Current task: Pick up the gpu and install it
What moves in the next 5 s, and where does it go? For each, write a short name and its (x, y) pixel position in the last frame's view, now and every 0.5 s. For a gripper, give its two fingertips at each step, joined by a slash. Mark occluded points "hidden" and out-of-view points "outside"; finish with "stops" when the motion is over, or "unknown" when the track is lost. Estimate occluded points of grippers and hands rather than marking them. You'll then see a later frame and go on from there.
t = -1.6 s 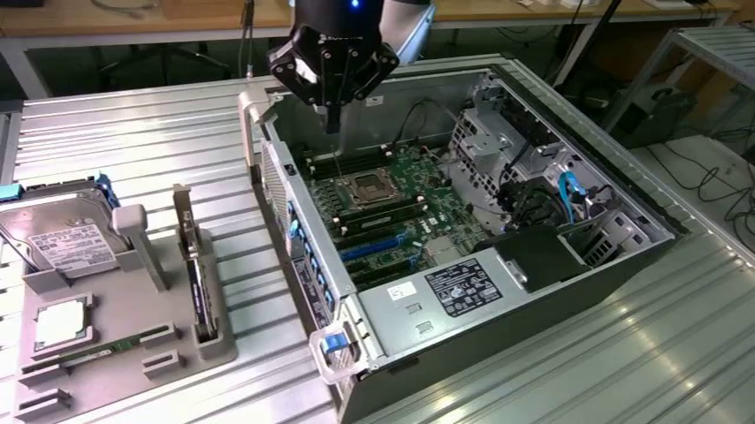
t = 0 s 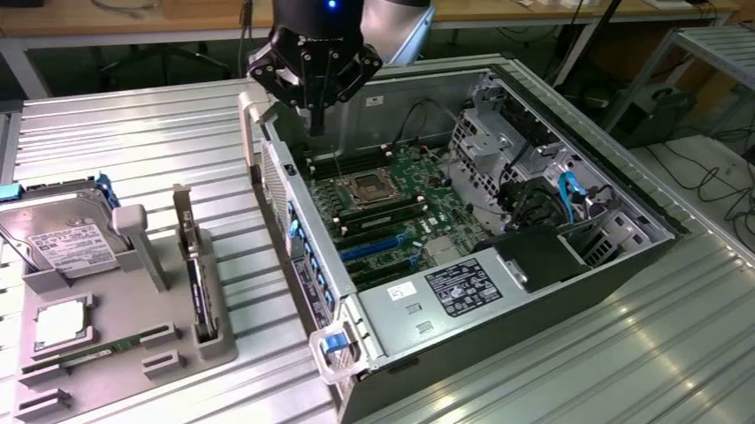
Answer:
gripper: (316, 131)/(315, 131) (312, 131)/(311, 132) (307, 132)/(306, 132) (302, 133)/(302, 133) (296, 134)/(295, 134) (290, 136)/(289, 136) (284, 137)/(283, 137) (277, 138)/(277, 138) (271, 139)/(271, 139) (266, 140)/(265, 140) (260, 141)/(259, 141)

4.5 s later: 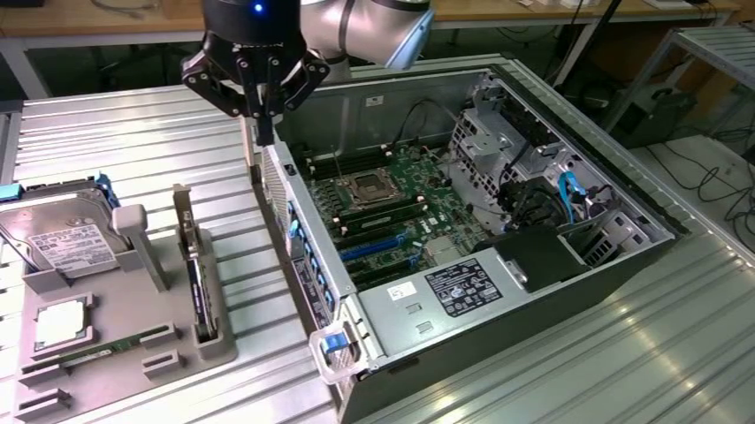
gripper: (266, 140)/(265, 140) (260, 141)/(259, 141) (254, 142)/(254, 142) (248, 144)/(248, 144) (241, 145)/(241, 145) (230, 148)/(230, 148) (216, 152)/(216, 152) (198, 157)/(198, 157) (184, 163)/(183, 163) (180, 171)/(179, 171) (178, 182)/(177, 182)

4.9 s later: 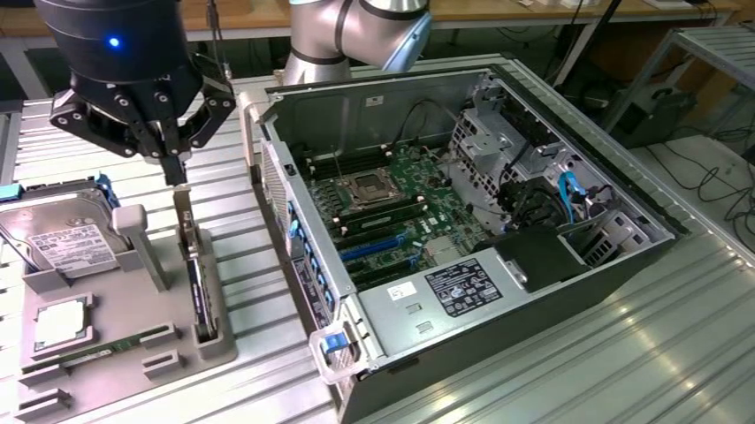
gripper: (178, 180)/(177, 180) (175, 189)/(175, 190) (171, 196)/(170, 196) (169, 198)/(169, 198) (169, 198)/(169, 198) (170, 198)/(168, 198) (188, 194)/(149, 201) (198, 190)/(137, 201) stops

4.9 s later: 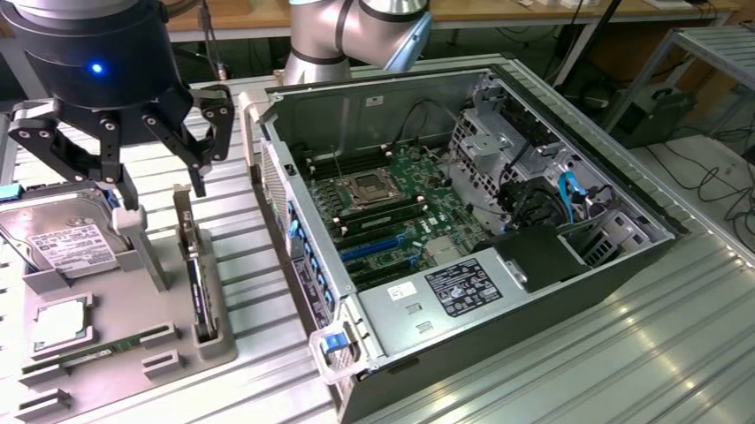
gripper: (198, 191)/(137, 203) (200, 196)/(139, 207) (202, 203)/(142, 215) (203, 209)/(145, 221) (204, 214)/(147, 225) (205, 216)/(149, 228) (206, 219)/(150, 231) (207, 222)/(151, 234) (208, 225)/(152, 238) (209, 229)/(154, 241) (209, 232)/(155, 244)

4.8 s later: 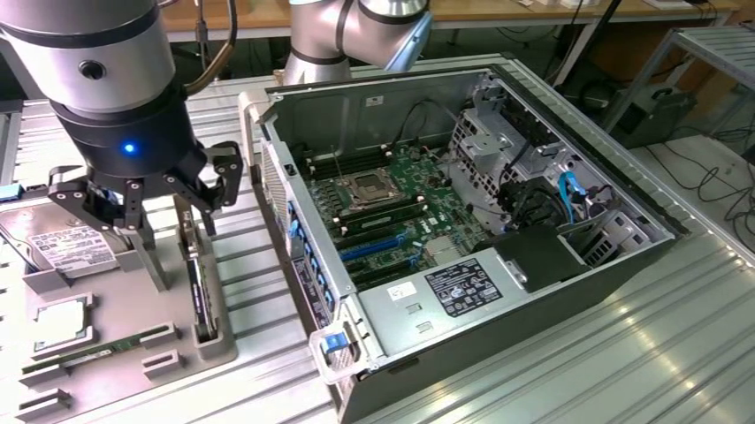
gripper: (209, 231)/(154, 243) (210, 233)/(155, 245) (210, 236)/(156, 248) (211, 239)/(158, 252) (212, 241)/(159, 254) (213, 246)/(160, 259) (214, 249)/(162, 263) (215, 253)/(163, 266) (215, 256)/(164, 270) (216, 260)/(165, 273) (217, 263)/(166, 277)

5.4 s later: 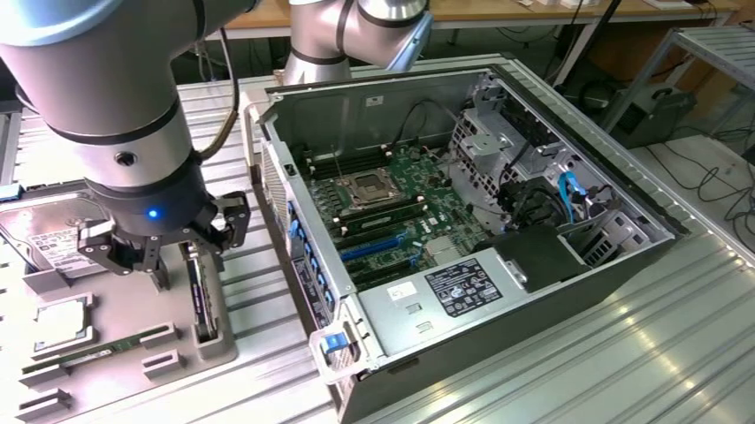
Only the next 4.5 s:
gripper: (218, 267)/(168, 281) (219, 272)/(170, 285) (221, 277)/(173, 290) (222, 281)/(174, 294) (222, 283)/(175, 297) (222, 284)/(176, 297) (222, 284)/(176, 297) (221, 280)/(175, 293) (221, 282)/(177, 294) (216, 286)/(184, 295)

